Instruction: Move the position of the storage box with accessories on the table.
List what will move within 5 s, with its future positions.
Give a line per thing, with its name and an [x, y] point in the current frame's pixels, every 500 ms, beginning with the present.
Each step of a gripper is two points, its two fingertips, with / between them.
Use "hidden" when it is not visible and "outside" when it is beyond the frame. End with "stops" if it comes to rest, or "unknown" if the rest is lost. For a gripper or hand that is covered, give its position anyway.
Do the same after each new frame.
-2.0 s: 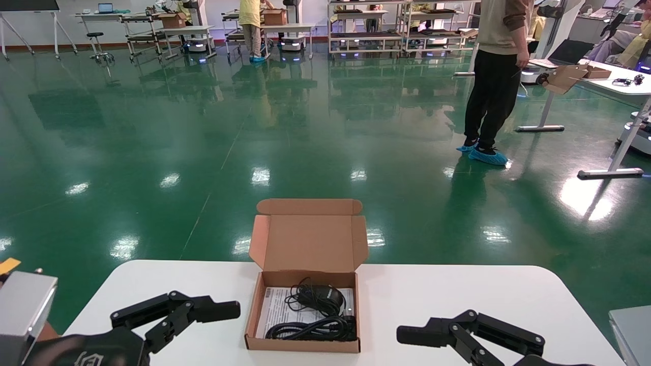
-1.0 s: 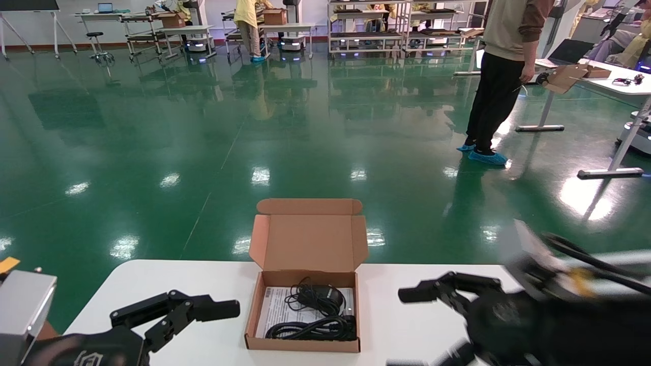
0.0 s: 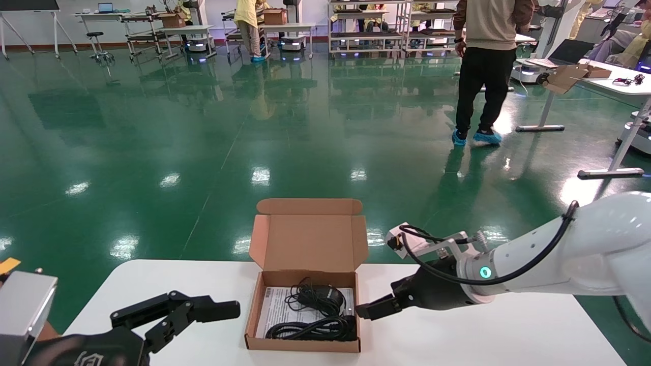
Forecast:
open cardboard box with cables: [306, 281] [306, 281] [306, 281] [306, 281] [306, 281] [306, 281] [308, 280] [309, 279] [311, 277] [315, 271] [334, 251]
robot's right gripper: [362, 313]/[388, 293] [349, 320]/[378, 303] [355, 310]/[386, 302] [348, 300]/[380, 299] [351, 307]/[383, 305] [347, 319]/[379, 316] [348, 321]/[379, 317] [355, 320]/[381, 318] [364, 320]/[377, 319] [374, 316]/[377, 316] [388, 291]/[389, 290]

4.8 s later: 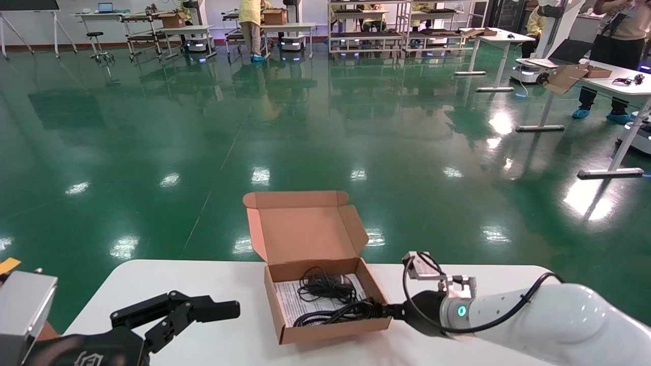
open cardboard box with cables: [316, 268] [360, 225] [413, 188] [491, 187] [509, 218] [527, 249] [533, 269] [524, 271] [522, 274] [524, 275] [527, 278]
robot's right gripper: [380, 305]/[382, 305] [412, 263]/[414, 263] [488, 228]/[490, 228] [571, 236]/[573, 236] [610, 281]/[612, 282] [626, 311]/[628, 311] [614, 323]/[617, 323] [604, 326]/[606, 326] [601, 328]/[603, 328] [607, 331]/[609, 331] [607, 330]/[611, 330]

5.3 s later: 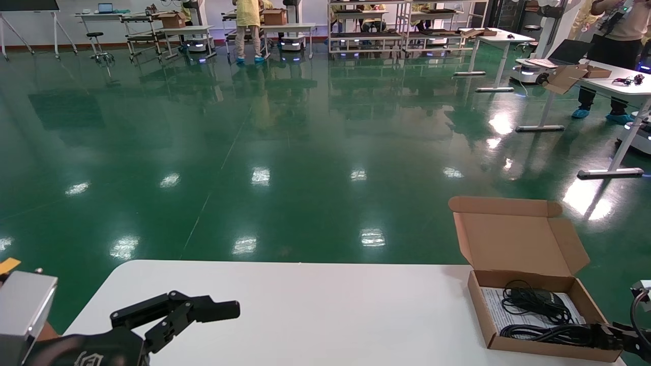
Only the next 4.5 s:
robot's right gripper: [605, 323]/[614, 324] [595, 290]/[622, 291] [587, 270]/[630, 274] [546, 271]/[587, 273] [478, 265]/[509, 260] [434, 275]/[457, 255] [409, 348]/[421, 290] outside outside outside

